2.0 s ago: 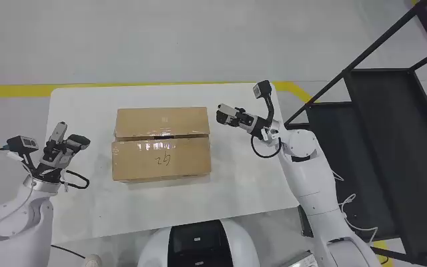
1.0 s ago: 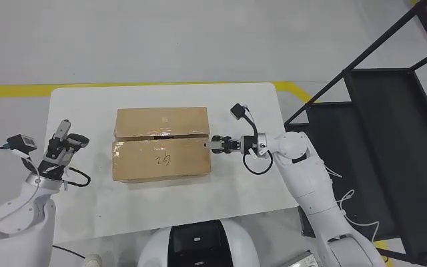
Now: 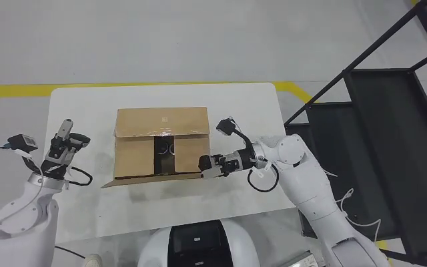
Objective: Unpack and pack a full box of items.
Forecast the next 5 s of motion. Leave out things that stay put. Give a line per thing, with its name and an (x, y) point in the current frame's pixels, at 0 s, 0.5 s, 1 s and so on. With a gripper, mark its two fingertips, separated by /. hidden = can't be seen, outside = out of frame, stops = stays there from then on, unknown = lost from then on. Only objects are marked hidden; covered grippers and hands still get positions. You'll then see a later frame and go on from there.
robot's left gripper: (83, 133)/(68, 121) (92, 132)/(76, 121) (122, 140)/(108, 134) (125, 129)/(111, 119) (129, 96)/(112, 85) (127, 85)/(127, 70) (123, 92)/(137, 81) (90, 93)/(71, 82) (74, 120)/(44, 112) (59, 119)/(17, 117) (51, 117)/outside
robot's right gripper: (204, 177)/(200, 166) (185, 222)/(195, 200) (183, 226)/(194, 200) (195, 223)/(198, 196) (199, 217)/(202, 192) (203, 214)/(206, 191) (199, 206)/(204, 184) (169, 164)/(186, 153) (139, 166)/(164, 161) (109, 178)/(129, 160) (87, 199)/(105, 175)

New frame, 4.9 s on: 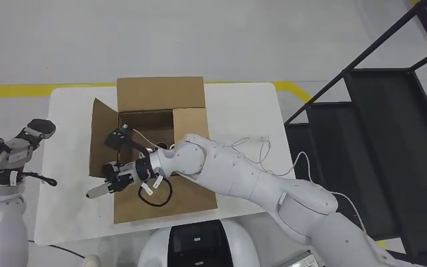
robot's left gripper: (48, 118)/outside (82, 113)/(47, 103) (86, 132)/(84, 116) (109, 137)/(107, 121) (93, 123)/(80, 116) (152, 120)/(154, 115) (170, 121)/(188, 114) (189, 119)/(188, 109) (214, 132)/(212, 116) (160, 104)/(150, 94) (94, 117)/(73, 111)
robot's right gripper: (88, 198)/(106, 174) (86, 197)/(105, 173) (95, 175)/(110, 152) (161, 171)/(167, 147) (176, 181)/(180, 155) (203, 170)/(206, 151) (213, 171)/(215, 154) (204, 184)/(204, 163) (204, 184)/(208, 163) (222, 154)/(236, 153) (211, 156)/(227, 159)

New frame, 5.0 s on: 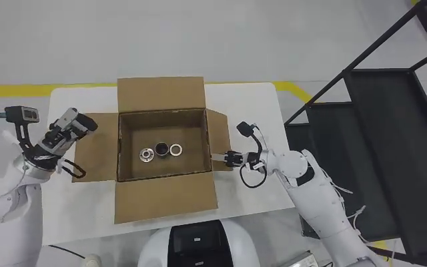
dark metal cylinder: (161, 149) (161, 149) (161, 149) (161, 149) (161, 149) (161, 149) (161, 149) hidden hidden hidden (187, 150)
robot's left gripper: (94, 117)/(73, 111) (73, 131)/(45, 120) (65, 135)/(30, 125) stops
robot's right gripper: (211, 156)/(227, 159) (200, 156)/(216, 146) (166, 158)/(196, 141) (160, 161)/(190, 144) (160, 161)/(190, 144) (152, 162)/(182, 141) (147, 157)/(178, 138) (147, 158)/(178, 142) (151, 151)/(165, 143) (143, 139)/(159, 131) (182, 155)/(198, 144)

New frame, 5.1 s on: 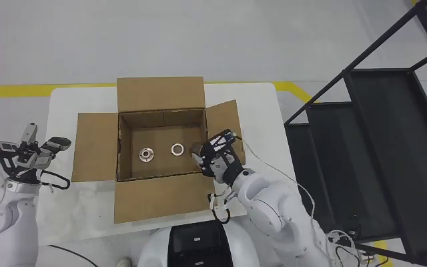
dark metal cylinder: (197, 150) (254, 149) (274, 157) (262, 160) stops
robot's right gripper: (192, 155)/(208, 145) (248, 153)/(263, 146) (270, 155)/(283, 154) (254, 158)/(268, 159) (254, 156)/(268, 158) (255, 147)/(288, 153) (211, 159)/(248, 135) (158, 167)/(191, 139) stops

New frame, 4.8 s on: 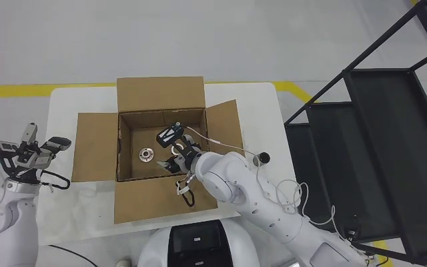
robot's right gripper: (156, 166)/(188, 139) (156, 166)/(188, 139) (156, 163)/(189, 139) (156, 163)/(189, 142) (156, 163)/(189, 142) (156, 163)/(189, 142) (156, 163)/(189, 142) (156, 164)/(189, 143) (162, 153)/(181, 143) (174, 149)/(187, 144) (175, 151)/(185, 147)

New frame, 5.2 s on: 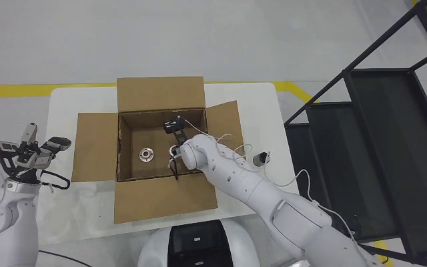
silver metal ring: (175, 151) (168, 146) (174, 143) (194, 141) (201, 137) (239, 133) (268, 146) (267, 169) (272, 173) (276, 168) (275, 168)
robot's right gripper: (177, 150)/(181, 148) (164, 143)/(164, 143) (180, 141)/(181, 141) (199, 140)/(199, 140) (199, 139)/(199, 139) (243, 127)/(244, 127) (271, 148)/(271, 149) (269, 174)/(269, 174) (277, 174)/(277, 174) (281, 167)/(282, 167) (272, 156)/(296, 168)

